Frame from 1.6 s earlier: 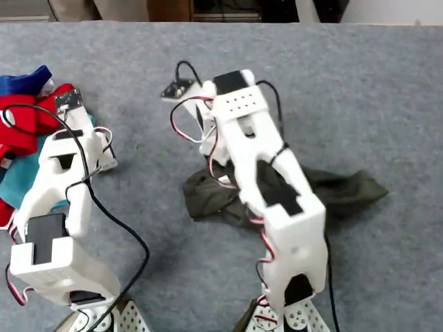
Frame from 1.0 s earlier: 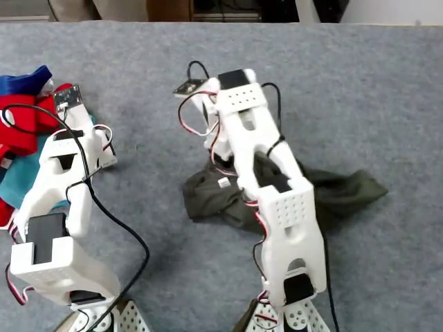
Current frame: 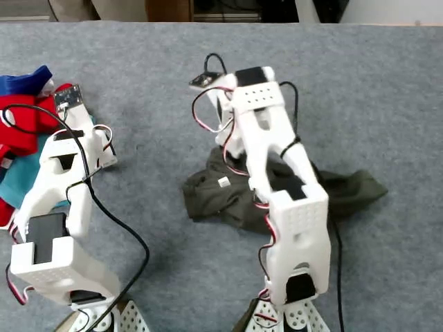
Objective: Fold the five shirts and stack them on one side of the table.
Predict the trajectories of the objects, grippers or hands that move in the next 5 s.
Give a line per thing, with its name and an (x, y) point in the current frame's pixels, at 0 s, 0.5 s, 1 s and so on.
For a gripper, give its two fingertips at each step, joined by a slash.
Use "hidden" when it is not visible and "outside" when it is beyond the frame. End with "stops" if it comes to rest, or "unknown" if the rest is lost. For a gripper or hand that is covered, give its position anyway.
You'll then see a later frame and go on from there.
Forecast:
olive green T-shirt: (277, 191) (273, 160) (256, 127) (206, 101) (226, 116) (230, 117) (235, 119) (237, 119) (236, 119) (234, 120) (230, 120)
left gripper: (98, 145)/(93, 147) (98, 145)/(93, 147) (98, 145)/(93, 147) (98, 145)/(93, 147) (106, 144)/(99, 147) (143, 144)/(128, 149) (181, 144)/(157, 151) (183, 148)/(169, 153) (175, 150)/(169, 153) (133, 124)/(123, 128) (96, 102)/(82, 106)
right gripper: (246, 151)/(234, 158) (250, 107)/(241, 113) (244, 63)/(237, 68) (212, 29)/(205, 34) (246, 41)/(239, 45) (266, 61)/(259, 64) (286, 81)/(279, 83) (294, 89)/(287, 91) (294, 89)/(287, 91) (296, 90)/(289, 92) (298, 91)/(291, 93)

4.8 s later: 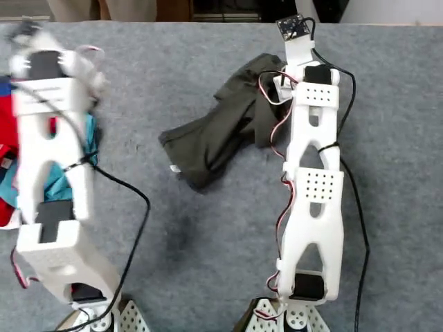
olive green T-shirt: (232, 121) (228, 119) (225, 116) (221, 114) (223, 111) (224, 108) stops
left gripper: (91, 98)/(76, 102) (103, 108)/(91, 111) (114, 117)/(106, 120) (126, 127)/(121, 129) (77, 110)/(71, 113) (28, 93)/(21, 96) (47, 82)/(32, 88) (51, 124)/(42, 128) (45, 145)/(39, 149) (36, 152)/(30, 156) (36, 152)/(30, 156)
right gripper: (298, 91)/(291, 93) (298, 90)/(291, 92) (298, 90)/(291, 92) (298, 90)/(291, 92) (301, 90)/(292, 92) (303, 90)/(294, 92) (316, 83)/(297, 86) (283, 93)/(261, 101) (225, 119)/(205, 132) (181, 141)/(166, 153) (177, 133)/(169, 140)

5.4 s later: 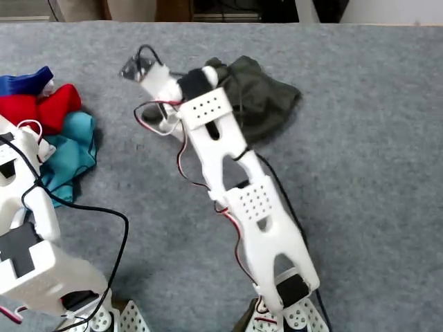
olive green T-shirt: (225, 105) (218, 107) (211, 138) (220, 172) (223, 187) (222, 189) (221, 191) (221, 191) (221, 191) (222, 189) (223, 182)
left gripper: (36, 152)/(30, 156) (36, 152)/(30, 156) (36, 152)/(30, 156) (40, 152)/(34, 156) (48, 150)/(41, 154) (49, 148)/(43, 153) stops
right gripper: (177, 118)/(171, 122) (184, 73)/(177, 79) (213, 47)/(204, 53) (258, 53)/(250, 59) (269, 77)/(260, 83) (264, 82)/(250, 90) (260, 86)/(241, 97) (253, 100)/(238, 108) (246, 113)/(235, 119) (244, 111)/(237, 115) (264, 64)/(257, 68)

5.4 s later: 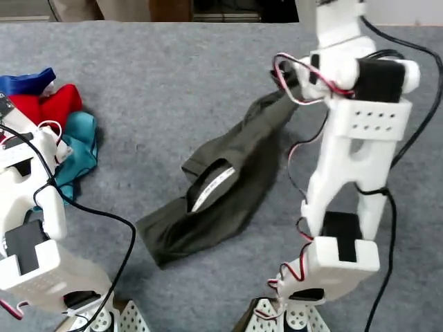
olive green T-shirt: (224, 181) (239, 185) (254, 189) (260, 190) (261, 190) (255, 186) (250, 185) (251, 188) stops
left gripper: (51, 147)/(44, 151) (113, 148)/(106, 151) (175, 149)/(167, 150) (206, 154)/(199, 154) (212, 147)/(206, 147) (202, 111)/(196, 112) (194, 97)/(182, 101) (220, 111)/(191, 121) (219, 122)/(199, 129) (228, 109)/(202, 119) (210, 122)/(199, 124)
right gripper: (289, 66)/(282, 71) (324, 111)/(317, 113) (358, 155)/(352, 154) (373, 173)/(367, 171) stops

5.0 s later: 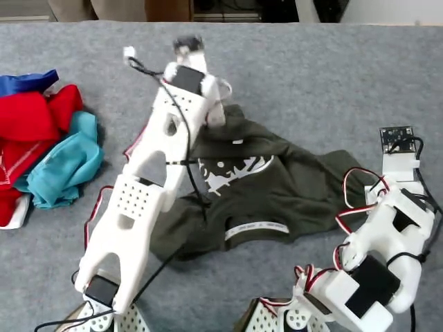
olive green T-shirt: (251, 188) (250, 187) (249, 186) (249, 185) (249, 185) (249, 185) (249, 185) (249, 185) (249, 185) (244, 180) (269, 149)
left gripper: (210, 122)/(199, 124) (214, 119)/(206, 121) (217, 120)/(210, 122) (210, 108)/(198, 113) (216, 110)/(194, 115) (213, 112)/(199, 119) (210, 114)/(201, 119) (208, 114)/(201, 118) (207, 114)/(201, 118) (182, 94)/(176, 98) (91, 26)/(83, 29)
right gripper: (371, 172)/(365, 169) (371, 172)/(365, 169) (371, 172)/(365, 169) (371, 172)/(365, 169) (371, 172)/(365, 169) (371, 172)/(365, 169) (371, 172)/(365, 169) (371, 172)/(365, 169) (371, 172)/(365, 169) (377, 159)/(370, 157) (439, 97)/(429, 96)

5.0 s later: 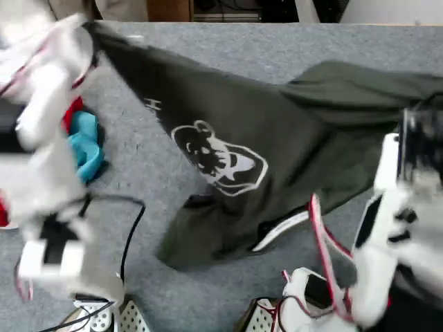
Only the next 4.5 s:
olive green T-shirt: (269, 149) (274, 179) (280, 208) (277, 217) (261, 204) (251, 194) (249, 185) (249, 158) (243, 143) (246, 140)
left gripper: (91, 26)/(83, 29) (41, 124)/(33, 126) (7, 204)/(2, 206) (0, 217)/(0, 219) (0, 178)/(0, 181) (0, 163)/(0, 165) (0, 152)/(0, 154) (10, 111)/(1, 113) (59, 80)/(52, 81) (86, 67)/(79, 68)
right gripper: (439, 97)/(429, 96) (441, 95)/(438, 93) (442, 127)/(442, 125) (442, 168)/(442, 166) (442, 148)/(442, 146) (442, 121)/(442, 119) (442, 121)/(442, 119) (442, 52)/(442, 50) (421, 13)/(411, 15) (390, 17)/(382, 19)

